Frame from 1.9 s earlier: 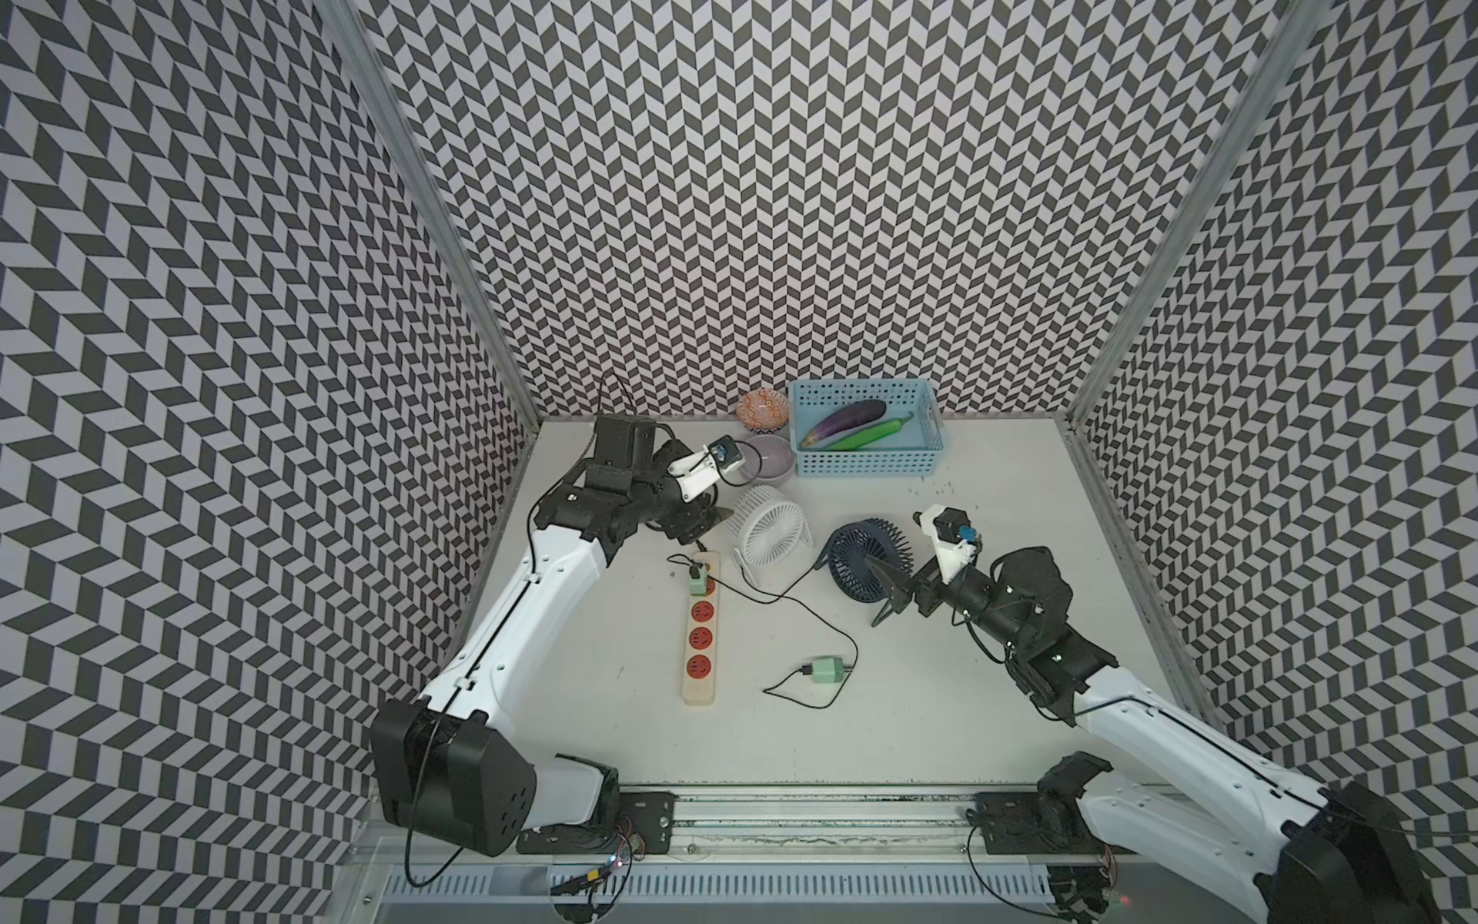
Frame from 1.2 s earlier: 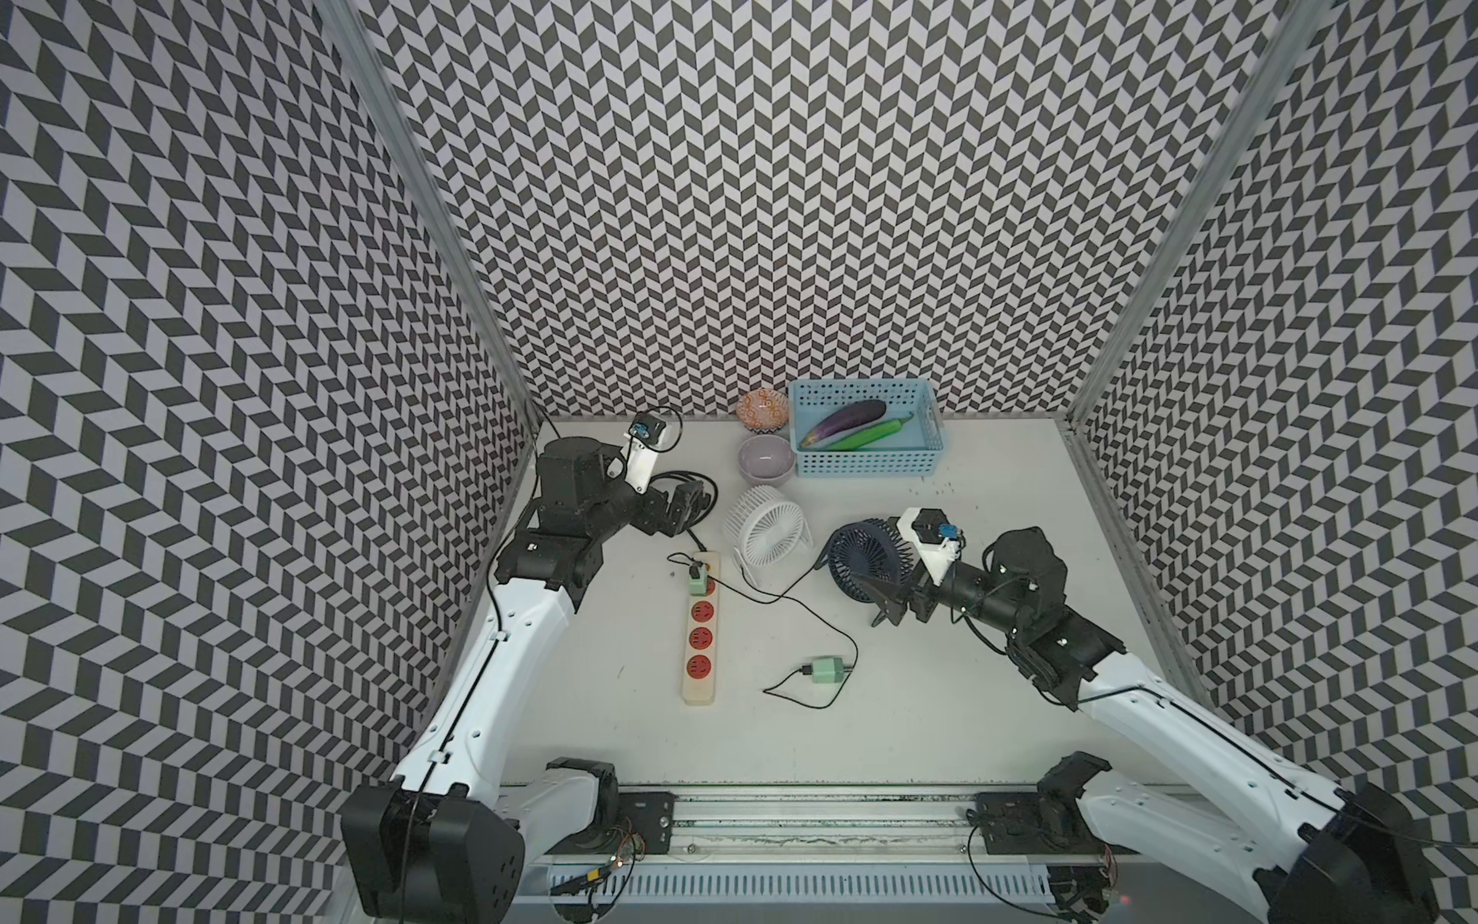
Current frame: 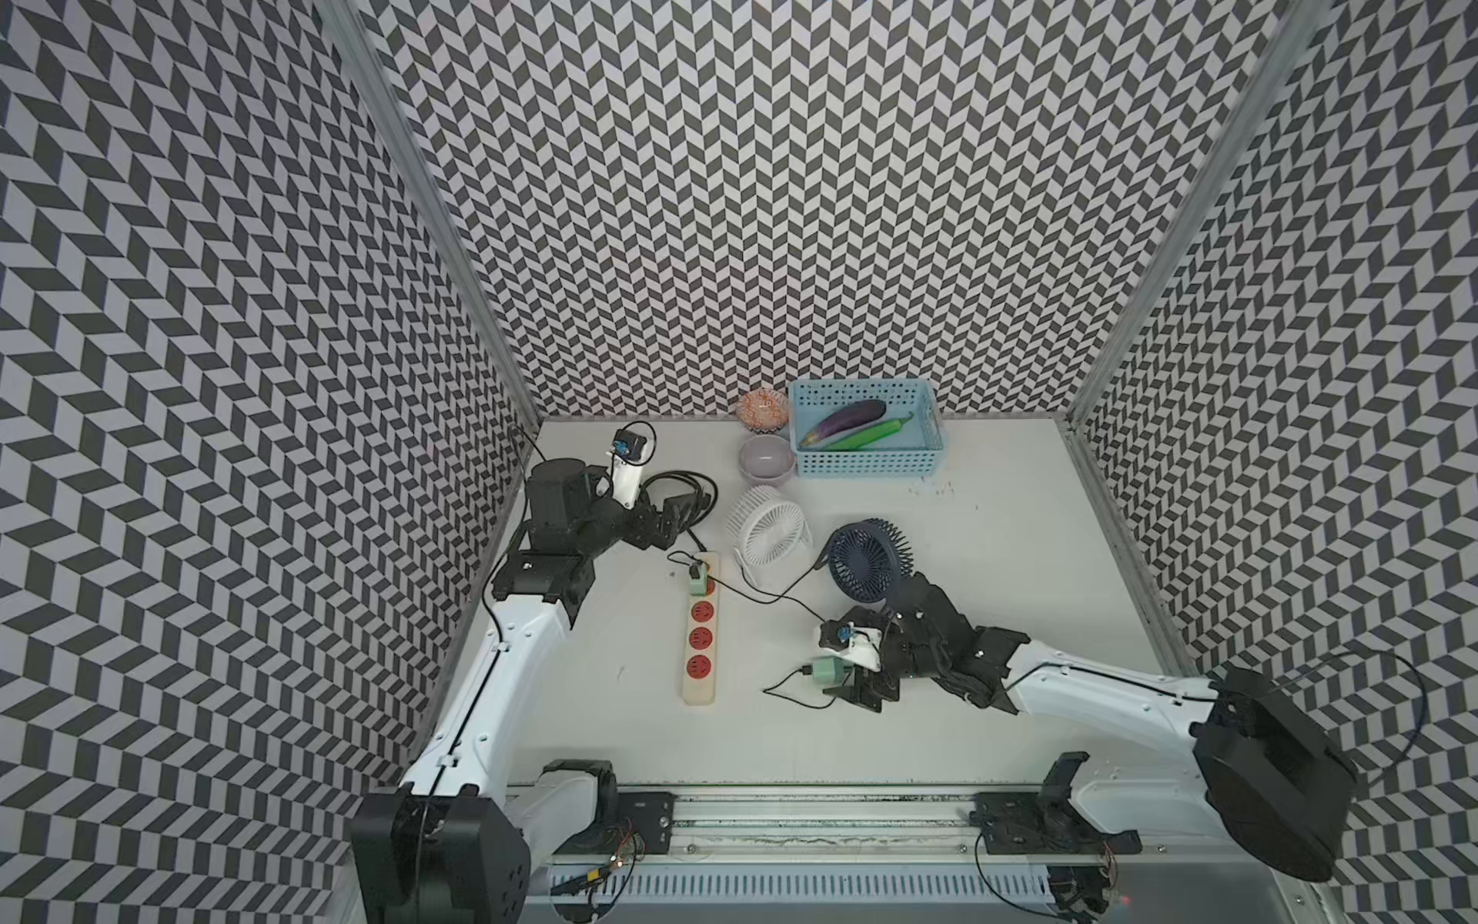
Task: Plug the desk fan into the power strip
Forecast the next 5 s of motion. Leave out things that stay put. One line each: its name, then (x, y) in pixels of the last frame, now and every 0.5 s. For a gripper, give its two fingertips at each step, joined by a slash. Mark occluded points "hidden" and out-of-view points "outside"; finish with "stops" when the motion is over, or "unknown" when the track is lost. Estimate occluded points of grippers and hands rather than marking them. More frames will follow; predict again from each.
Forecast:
green plug adapter: (827, 670) (827, 670) (824, 672) (832, 641) (841, 610) (825, 609) (814, 607) (820, 603) (820, 603) (816, 601) (808, 597)
robot's left gripper: (631, 472)/(688, 497) (637, 472)/(692, 497) (643, 473)/(697, 499) (680, 452)/(724, 497) (747, 440)/(769, 510) (797, 480)/(795, 557) (823, 522)/(798, 599) (822, 552)/(788, 613) (818, 567)/(787, 616) (824, 580)/(802, 615) (824, 583)/(808, 608)
robot's right gripper: (825, 693)/(829, 634) (832, 696)/(835, 652) (832, 688)/(834, 670) (829, 667)/(831, 647) (842, 625)/(848, 606) (826, 614)/(829, 597) stops

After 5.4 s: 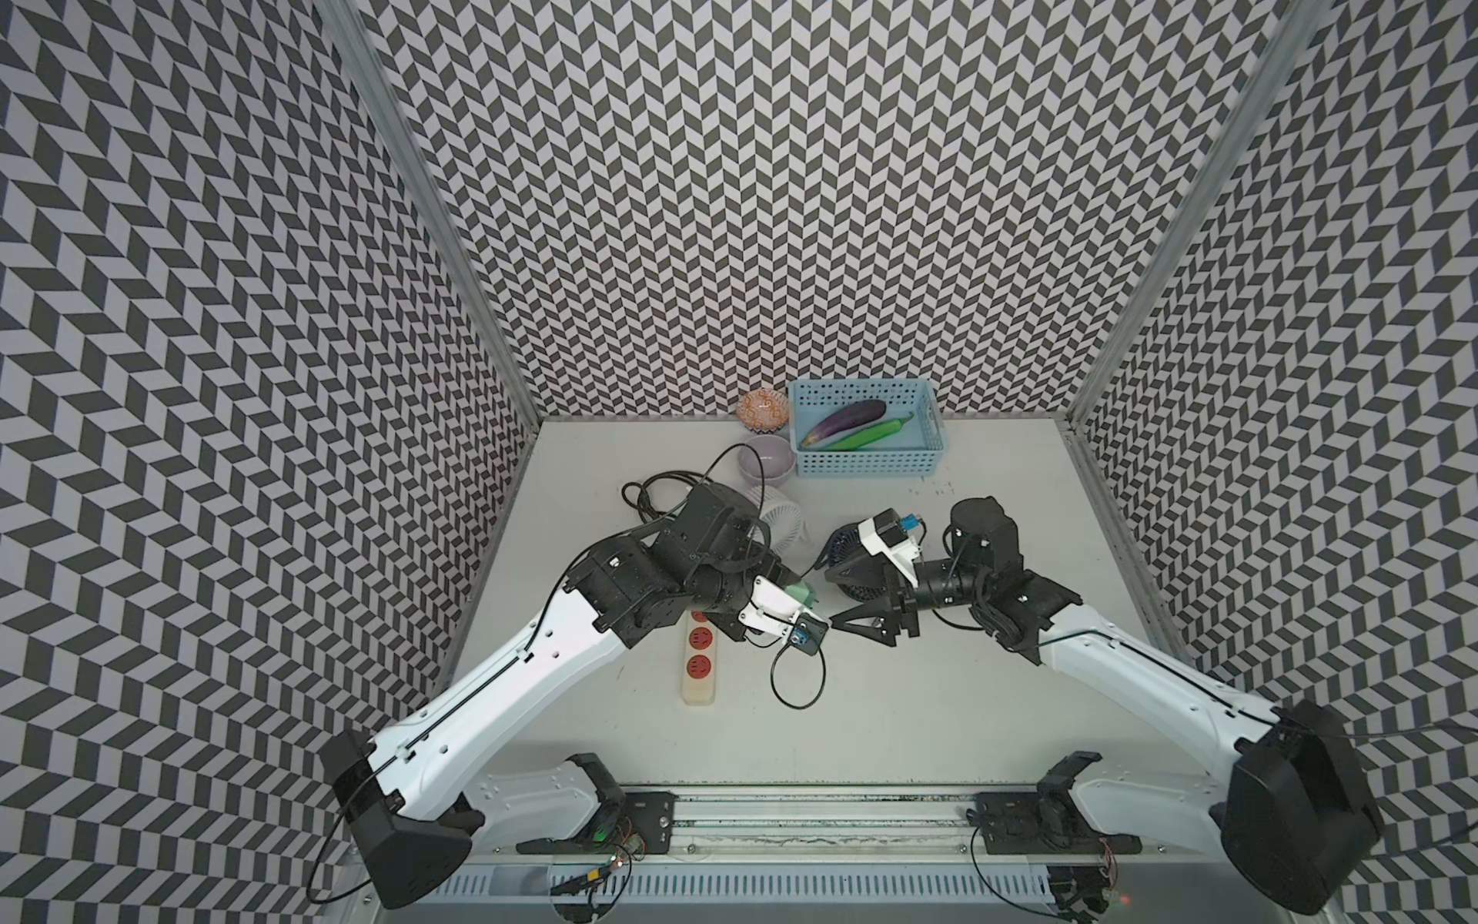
green plug adapter: (801, 594) hidden hidden hidden (688, 635) (688, 635) (690, 635) (692, 631) stops
robot's left gripper: (795, 577)/(783, 604) (739, 587)/(732, 614) (705, 595)/(702, 620) (692, 613)/(690, 637) (682, 614)/(682, 638) (681, 614)/(682, 637) (681, 613)/(682, 636) (685, 609)/(686, 631) stops
robot's right gripper: (831, 620)/(827, 577) (848, 600)/(871, 545) (855, 586)/(887, 534) stops

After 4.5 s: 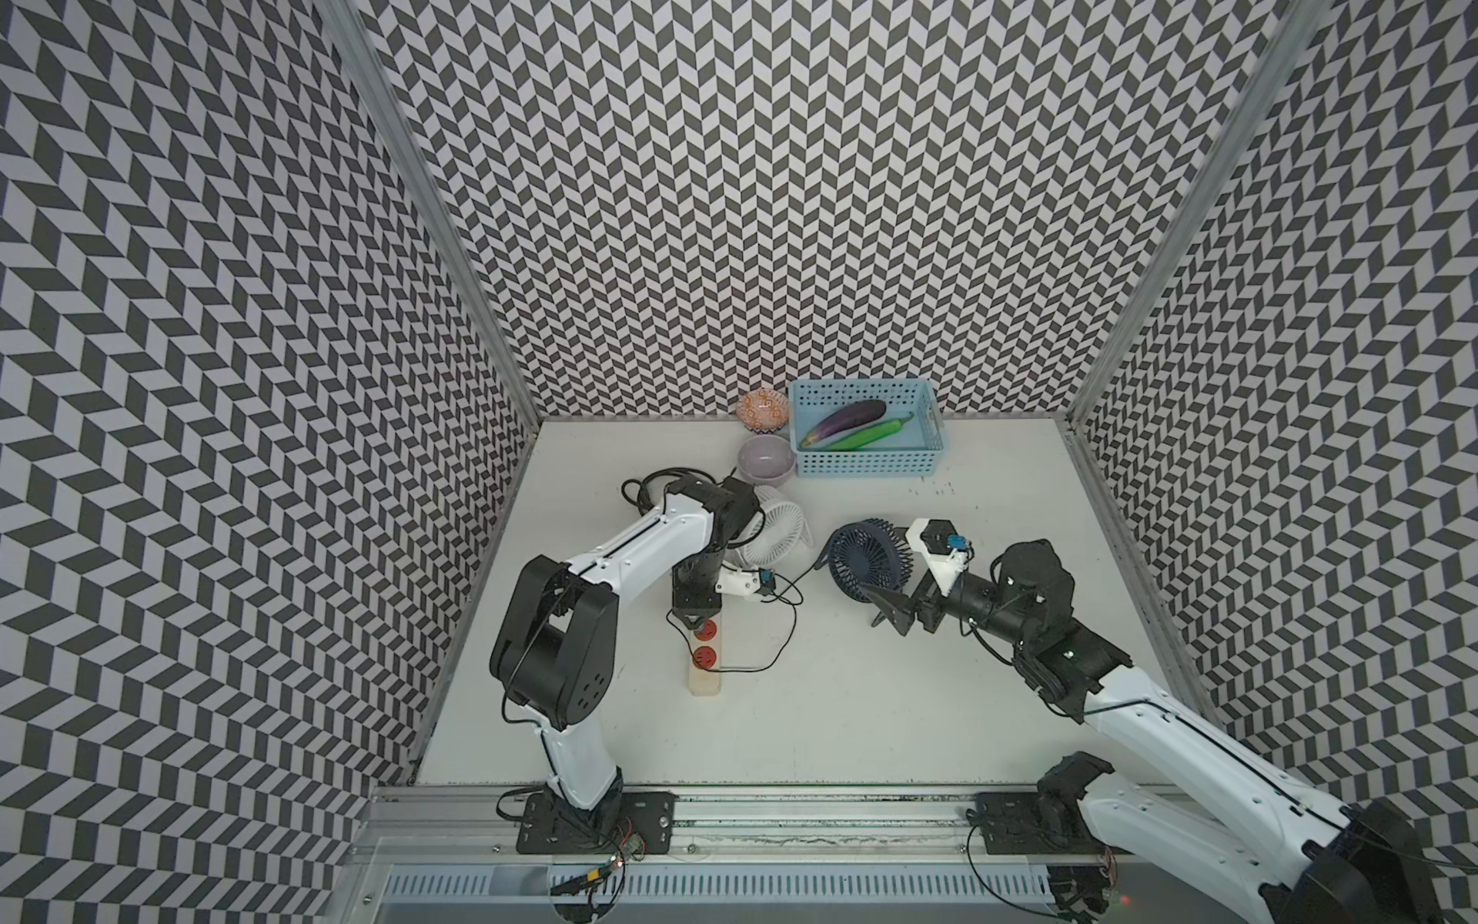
robot's left gripper: (688, 600)/(688, 622) (688, 603)/(688, 625) (691, 608)/(692, 630) (688, 606)/(689, 628) (691, 604)/(692, 626) (688, 608)/(689, 629) (691, 610)/(692, 632) (698, 614)/(699, 636) (694, 618)/(695, 639) (697, 620)/(698, 642) (713, 605)/(715, 635)

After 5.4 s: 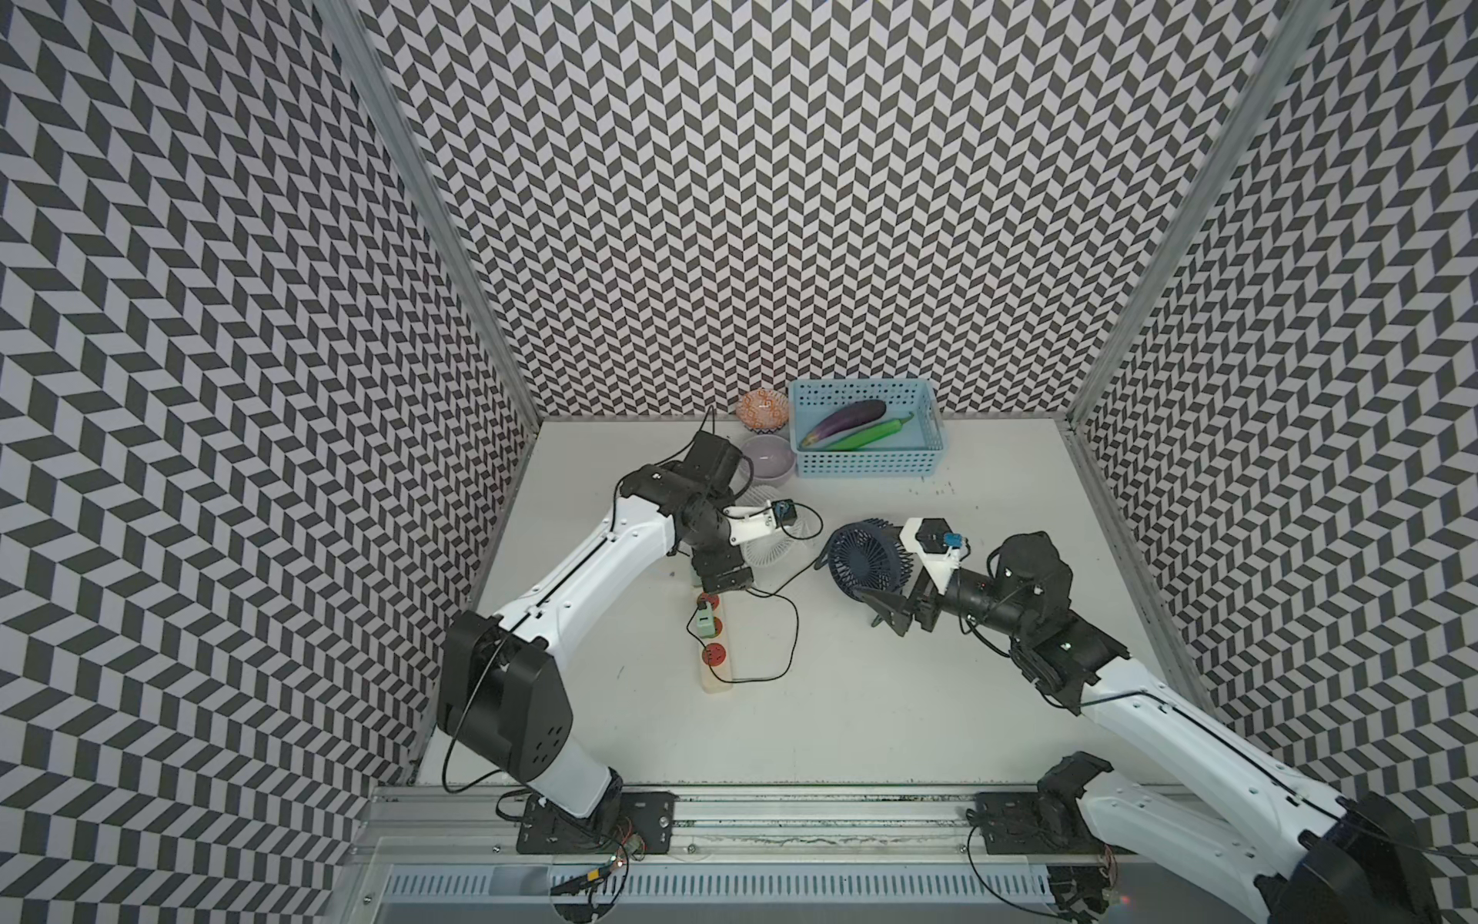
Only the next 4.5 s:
robot's left gripper: (728, 522)/(743, 581) (637, 485)/(687, 517) (613, 548)/(663, 547) (646, 529)/(672, 524) (650, 529)/(679, 524) (618, 526)/(661, 518) (617, 528)/(664, 530) (616, 523)/(668, 531) (603, 531)/(659, 535) (593, 532)/(651, 532)
robot's right gripper: (854, 588)/(883, 534) (769, 601)/(783, 561) (772, 603)/(792, 558) (819, 575)/(848, 532) (829, 579)/(859, 538) (886, 540)/(938, 516) (949, 516)/(1009, 514) (966, 524)/(1027, 527) (985, 517)/(1047, 524) (986, 519)/(1048, 526)

